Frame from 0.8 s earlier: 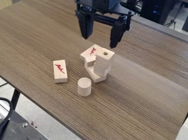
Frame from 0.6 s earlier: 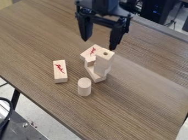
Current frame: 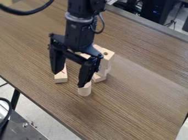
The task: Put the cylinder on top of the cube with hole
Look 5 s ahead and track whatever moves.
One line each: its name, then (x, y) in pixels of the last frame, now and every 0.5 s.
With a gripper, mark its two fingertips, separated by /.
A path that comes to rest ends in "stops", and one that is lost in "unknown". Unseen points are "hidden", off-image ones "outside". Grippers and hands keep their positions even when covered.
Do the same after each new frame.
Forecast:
wooden cylinder: (85, 87) (85, 87) (85, 87) (85, 87) (85, 87) (82, 84) (79, 74) (90, 49) (108, 19) (106, 27) (105, 35)
black robot gripper: (55, 74)/(80, 87) (65, 79)/(88, 92) (70, 84)/(93, 96) (68, 89)/(92, 99) (66, 94)/(90, 101) (67, 89)/(87, 95) (68, 80)/(85, 84) (78, 54)/(95, 59) (95, 25)/(112, 31) (94, 32)/(110, 38) (94, 38)/(109, 44)

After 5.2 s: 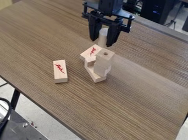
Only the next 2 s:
wooden cylinder: (104, 38) (104, 40) (104, 42) (103, 44) (102, 47)
black robot gripper: (93, 41)/(108, 47) (93, 43)/(108, 48) (92, 43)/(109, 49) (90, 42)/(110, 50) (88, 42)/(111, 50)

